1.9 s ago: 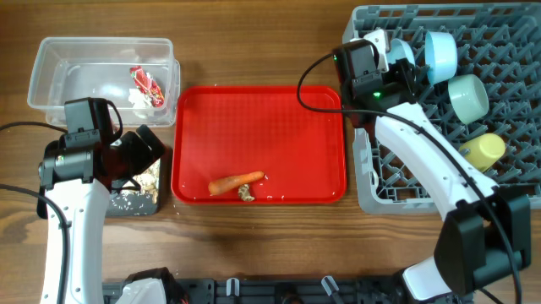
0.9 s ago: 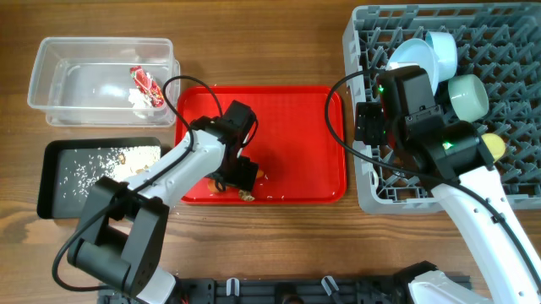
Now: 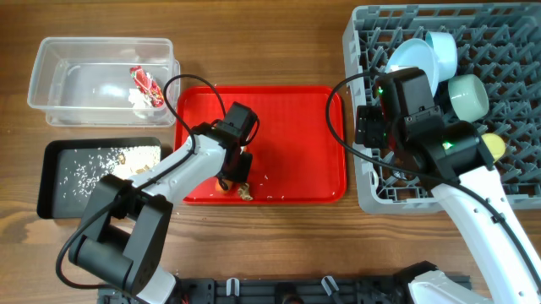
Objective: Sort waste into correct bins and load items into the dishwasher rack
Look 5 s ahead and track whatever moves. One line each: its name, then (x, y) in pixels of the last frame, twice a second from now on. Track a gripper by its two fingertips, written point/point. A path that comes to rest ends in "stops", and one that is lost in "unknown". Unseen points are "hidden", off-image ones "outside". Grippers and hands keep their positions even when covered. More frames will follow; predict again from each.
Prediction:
orange carrot: (231, 173) (208, 167) (124, 162) (97, 175) (93, 182) (93, 182) (93, 182) (93, 182) hidden (93, 182) hidden
small brown food scrap: (245, 193) (245, 193) (245, 193) (245, 193) (245, 193) (245, 193) hidden (180, 177) hidden hidden hidden
robot's left gripper: (225, 169)/(238, 173) (213, 167)/(219, 167) (115, 153)/(121, 149) (90, 182)/(94, 176) (91, 192)/(104, 173) (186, 154)/(212, 144) (240, 194)/(259, 194) (212, 173)/(217, 172) (118, 157)/(123, 152) (107, 172)/(114, 164) (105, 174)/(122, 154)
robot's right gripper: (364, 118)/(404, 117) (364, 118)/(404, 118) (364, 118)/(404, 118) (365, 119)/(405, 119) (365, 120)/(405, 119) (365, 120)/(405, 120) (365, 121)/(405, 120) (365, 121)/(407, 121) (422, 113)/(466, 130) (418, 114)/(462, 131) (418, 113)/(461, 130)

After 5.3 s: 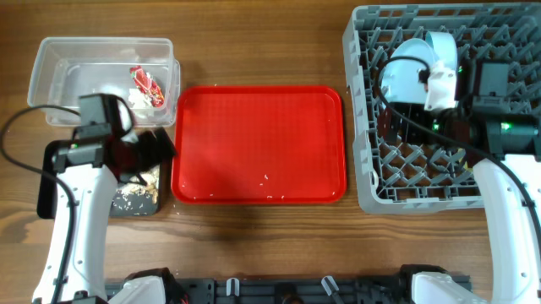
robot's left gripper: (138, 169)/(174, 149) (126, 180)/(170, 166) (128, 200)/(173, 188) (129, 203)/(174, 192) (130, 204)/(174, 192) (130, 204)/(174, 192) (130, 204)/(174, 192) (130, 204)/(174, 192) (133, 181)/(177, 176) (145, 158)/(190, 161) (148, 158)/(193, 162)
robot's right gripper: (379, 122)/(421, 124) (394, 139)/(442, 139) (399, 156)/(449, 155) (400, 160)/(450, 158) (402, 170)/(455, 165) (389, 154)/(435, 151) stops

